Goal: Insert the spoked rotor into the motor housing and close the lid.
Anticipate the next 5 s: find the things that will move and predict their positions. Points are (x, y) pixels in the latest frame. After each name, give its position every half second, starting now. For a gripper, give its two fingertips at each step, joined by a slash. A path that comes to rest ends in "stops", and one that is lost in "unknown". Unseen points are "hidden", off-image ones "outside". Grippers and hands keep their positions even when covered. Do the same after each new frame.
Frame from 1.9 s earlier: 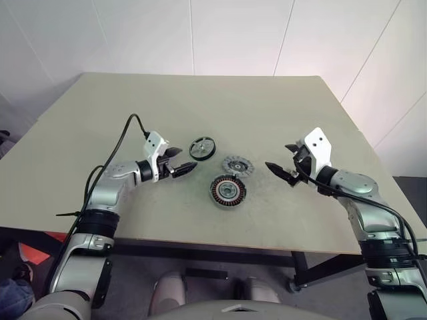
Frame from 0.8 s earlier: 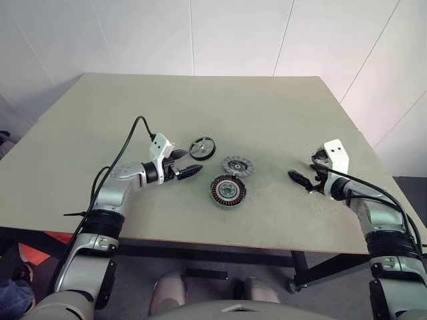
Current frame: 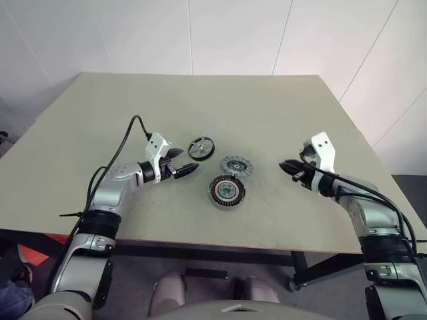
left gripper: (199, 164)/(184, 151) (200, 162)/(185, 149) (196, 167)/(181, 153) (194, 168)/(179, 154) (194, 168)/(178, 154) stops
right gripper: (279, 164)/(284, 161) (235, 181)/(238, 177) (228, 189)/(232, 184) (223, 191)/(228, 186) (223, 191)/(232, 179) (222, 190)/(232, 169) (222, 189)/(232, 170) (224, 189)/(231, 178) (223, 190)/(229, 181) (222, 191)/(227, 183) (226, 182)/(229, 175)

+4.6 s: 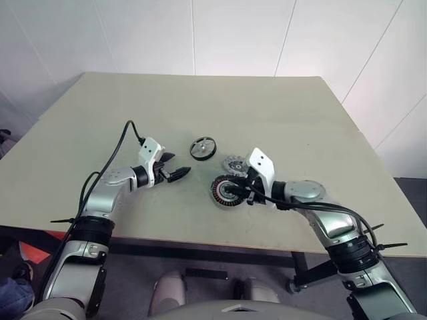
black spoked rotor: (203, 149) (203, 149) (203, 149) (204, 149) (207, 149) (209, 149) (198, 143) (209, 150) (215, 150) (220, 151) (216, 147)
motor housing with copper coils: (228, 191) (229, 191) (229, 191) (230, 191) (232, 192) (234, 193) (232, 192) (233, 193) (236, 193) stops
round silver lid: (239, 166) (239, 166) (239, 167) (240, 167) (242, 167) (244, 168) (242, 167) (244, 168) (247, 169) stops
left gripper: (191, 167)/(175, 155) (191, 164)/(175, 153) (192, 161)/(175, 152) (201, 155)/(186, 155) (209, 135)/(200, 141) (208, 131)/(202, 139) (195, 140)/(193, 144) (195, 141)/(193, 144) (209, 145)/(206, 149) (223, 150)/(219, 154) (218, 137)/(216, 143)
right gripper: (224, 188)/(228, 179) (226, 180)/(230, 174) (228, 173)/(231, 170) (232, 162)/(235, 160) (233, 159)/(237, 158) (234, 158)/(238, 157) (234, 157)/(237, 156) (234, 157)/(237, 156) (235, 157)/(238, 156) (235, 157)/(238, 156) (253, 151)/(256, 149)

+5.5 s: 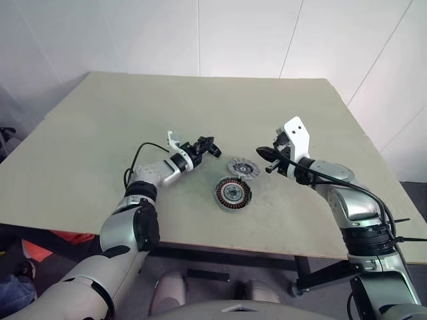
black spoked rotor: (210, 147) (217, 140) (228, 132) (235, 129) (240, 131) stops
left gripper: (214, 137)/(211, 143) (221, 128)/(218, 135) (230, 117)/(228, 125) (239, 115)/(236, 122) (245, 117)/(241, 124) (247, 119)/(243, 125) (247, 118)/(242, 125) (246, 118)/(242, 125) (248, 121)/(243, 127) stops
right gripper: (256, 150)/(258, 148) (259, 137)/(261, 138) (263, 121)/(265, 125) (257, 115)/(260, 120) (246, 120)/(249, 125) (242, 122)/(244, 127) (242, 121)/(244, 127) (241, 121)/(243, 126) (240, 120)/(242, 126) stops

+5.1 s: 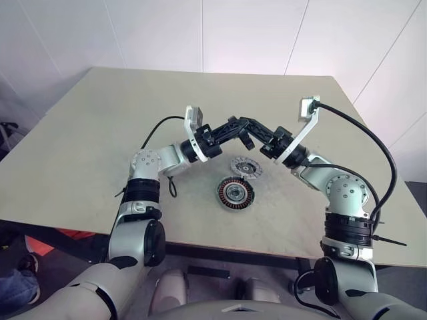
black spoked rotor: (242, 133) (242, 134) (244, 136) (244, 136) (245, 131) (247, 123) (250, 125) (250, 127) (249, 128) (248, 130) (246, 138)
left gripper: (249, 121)/(244, 127) (250, 122)/(244, 129) (252, 123)/(246, 130) (252, 124)/(246, 131) (251, 118)/(246, 125) (252, 108)/(248, 117) (258, 111)/(252, 119) (257, 112)/(254, 120) (258, 113)/(256, 121) (256, 116)/(255, 124) (242, 133)/(239, 138)
right gripper: (239, 117)/(242, 123) (239, 117)/(242, 123) (240, 117)/(243, 123) (246, 115)/(248, 121) (254, 111)/(257, 118) (254, 111)/(256, 118) (251, 113)/(252, 120) (251, 116)/(252, 123) (252, 119)/(252, 125) (251, 121)/(252, 127) (245, 129)/(247, 132)

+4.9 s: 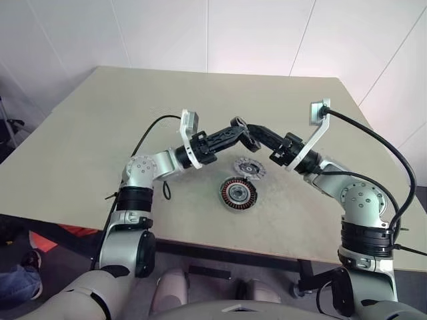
black spoked rotor: (246, 135) (248, 153) (244, 172) (241, 186) (239, 189) (238, 192) (238, 192) (234, 191) (235, 191) (232, 191) (233, 186)
left gripper: (246, 128)/(243, 133) (228, 152)/(224, 157) (217, 154)/(214, 158) (195, 147)/(192, 150) (192, 147)/(190, 149) (193, 146)/(190, 149) (196, 148)/(193, 151) (206, 155)/(202, 159) (204, 158)/(200, 161) stops
right gripper: (245, 125)/(247, 129) (244, 147)/(249, 143) (239, 166)/(244, 161) (235, 179)/(240, 175) (233, 183)/(238, 177) (230, 185)/(238, 176) (244, 171)/(250, 161) (271, 176)/(268, 161) (266, 193)/(256, 179) (256, 202)/(248, 188) (251, 196)/(243, 183)

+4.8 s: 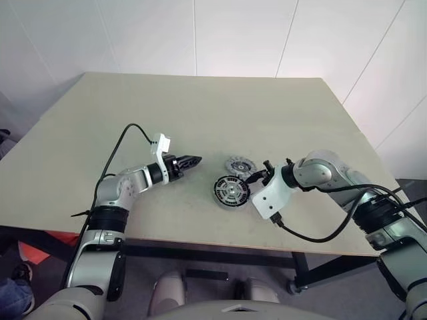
black spoked rotor: (232, 191) (235, 180) (229, 175) (217, 175) (206, 175) (201, 175) stops
motor housing with copper coils: (232, 193) (235, 182) (229, 177) (217, 177) (206, 177) (201, 177) stops
round silver lid: (242, 167) (250, 175) (252, 179) (246, 180) (239, 181) (235, 174) (235, 175) (236, 177) (235, 175) (235, 168) (227, 164)
left gripper: (202, 157)/(198, 161) (200, 157)/(196, 161) (201, 157)/(197, 161) (198, 157)/(194, 161) (195, 157)/(191, 161) (189, 156)/(185, 159) (192, 159)/(187, 160) (195, 161)/(189, 160) (190, 165)/(184, 163) (189, 164)/(184, 162) (187, 160)/(181, 158)
right gripper: (253, 197)/(244, 182) (247, 195)/(242, 185) (242, 192)/(236, 185) (234, 181)/(230, 171) (227, 170)/(224, 156) (229, 163)/(231, 151) (244, 173)/(246, 169) (258, 183)/(262, 187) (235, 182)/(238, 187) (234, 165)/(238, 171) (224, 161)/(227, 166)

